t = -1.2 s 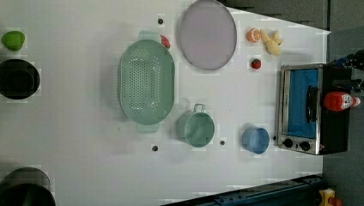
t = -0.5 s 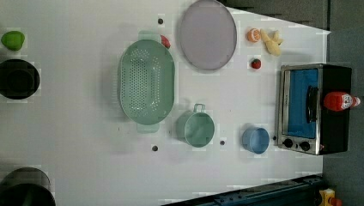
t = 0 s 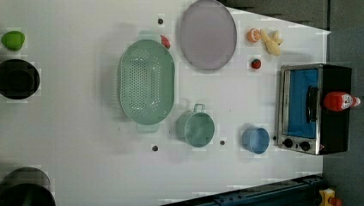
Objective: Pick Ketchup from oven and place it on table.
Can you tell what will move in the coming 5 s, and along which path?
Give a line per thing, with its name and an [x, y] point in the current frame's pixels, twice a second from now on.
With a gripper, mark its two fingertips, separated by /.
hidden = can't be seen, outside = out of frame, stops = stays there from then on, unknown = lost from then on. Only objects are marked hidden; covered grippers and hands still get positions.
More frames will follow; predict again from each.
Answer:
red ketchup bottle: [341, 101] [341, 101] [341, 101] [341, 101] [341, 101] hidden hidden hidden [292, 88] [266, 104] [251, 104]
black robot gripper: outside [353, 96]/[354, 122] [353, 87]/[352, 113] [345, 89]/[343, 112] [338, 91]/[335, 112] outside outside outside [267, 88]/[288, 105] [246, 103]/[263, 118] [236, 99]/[250, 115]

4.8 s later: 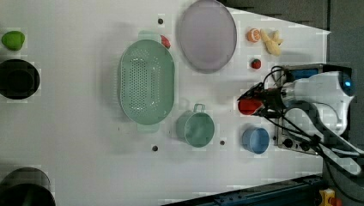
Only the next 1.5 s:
red ketchup bottle: [255, 103] [245, 105] [240, 106] [240, 106]
black robot gripper: [237, 100]/[251, 115] [235, 98]/[249, 114] [246, 90]/[260, 108] [297, 74]/[305, 98]

